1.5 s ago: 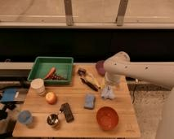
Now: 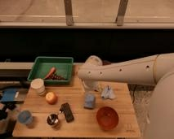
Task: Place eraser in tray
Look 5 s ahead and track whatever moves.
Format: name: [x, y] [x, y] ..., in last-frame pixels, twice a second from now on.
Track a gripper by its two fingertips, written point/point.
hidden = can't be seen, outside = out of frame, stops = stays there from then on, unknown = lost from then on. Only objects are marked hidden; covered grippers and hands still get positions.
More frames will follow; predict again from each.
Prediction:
black rectangular eraser: [68, 112] [68, 112] [68, 112] [68, 112] [68, 112] [68, 113] [68, 113] [68, 113] [69, 112] [72, 104] [76, 91]
robot's right gripper: [84, 94]/[101, 89] [72, 101]/[88, 92] [72, 102]/[87, 93] [66, 105]/[81, 96] [63, 108]/[77, 98] [61, 111]/[75, 102] [60, 114]/[74, 104] [62, 113]/[72, 106] [66, 110]/[69, 108] [69, 101]/[71, 100] [79, 86]/[81, 85]

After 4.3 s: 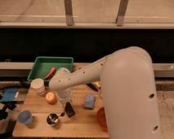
black rectangular eraser: [69, 109] [76, 96] [75, 84] [73, 72] [75, 72] [76, 72] [71, 67] [68, 62] [63, 61] [61, 60] [63, 66]
robot's right gripper: [67, 106]/[70, 104] [75, 92]/[77, 91] [81, 77]/[83, 76] [74, 68]/[76, 67] [74, 68]/[76, 67] [77, 68]/[79, 67] [69, 64]/[72, 63] [68, 58]/[70, 57] [61, 58]/[67, 55] [57, 58]/[68, 53] [57, 57]/[69, 52]

